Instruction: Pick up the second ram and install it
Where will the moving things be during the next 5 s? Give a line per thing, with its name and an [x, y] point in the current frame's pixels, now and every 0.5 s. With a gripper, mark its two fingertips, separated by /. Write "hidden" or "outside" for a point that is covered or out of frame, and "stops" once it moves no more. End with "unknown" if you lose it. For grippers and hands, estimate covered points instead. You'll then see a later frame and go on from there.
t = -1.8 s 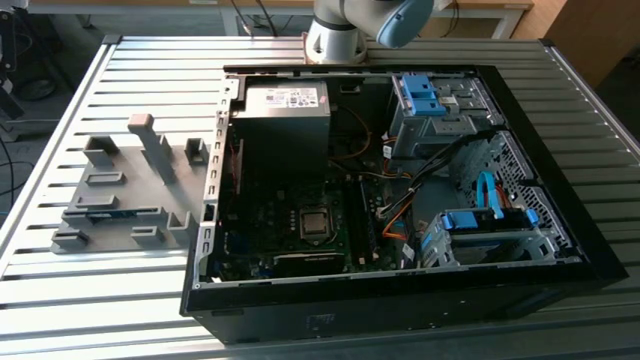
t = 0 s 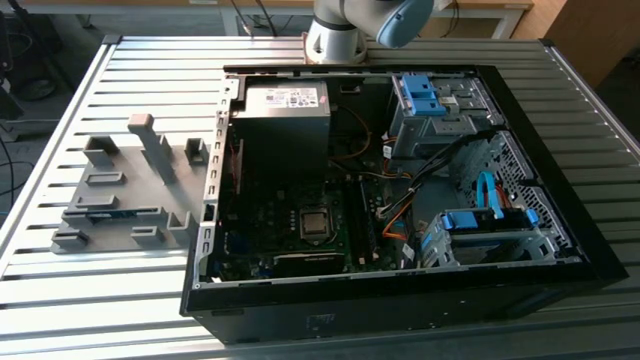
gripper: [13, 116]/[13, 116] [15, 116]/[15, 117] [16, 116]/[15, 117] [21, 111]/[11, 124] [24, 115]/[15, 127] [27, 118]/[18, 130] [30, 120]/[21, 133] [31, 122]/[22, 135] [34, 125]/[24, 138] [36, 127]/[27, 140] [39, 130]/[29, 143]

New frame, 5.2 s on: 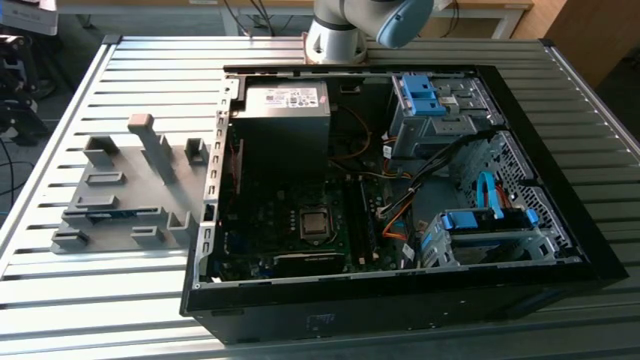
gripper: [40, 132]/[31, 144] [43, 135]/[34, 147] [44, 139]/[36, 151] [47, 143]/[38, 155] [49, 146]/[40, 158] [50, 148]/[42, 160] [50, 148]/[42, 160] [53, 148]/[45, 161] [56, 150]/[48, 163] [59, 152]/[51, 165] [60, 154]/[53, 166]

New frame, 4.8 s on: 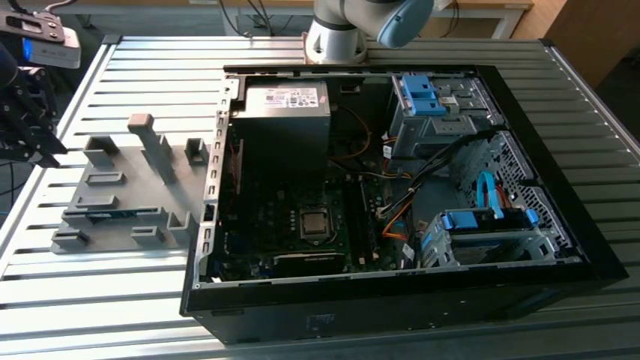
gripper: [60, 153]/[52, 166] [61, 155]/[54, 167] [63, 157]/[56, 169] [65, 159]/[58, 171] [66, 161]/[59, 173] [68, 163]/[61, 176] [70, 166]/[63, 178] [72, 168]/[65, 181] [73, 170]/[67, 182] [75, 172]/[68, 185] [77, 175]/[71, 187]

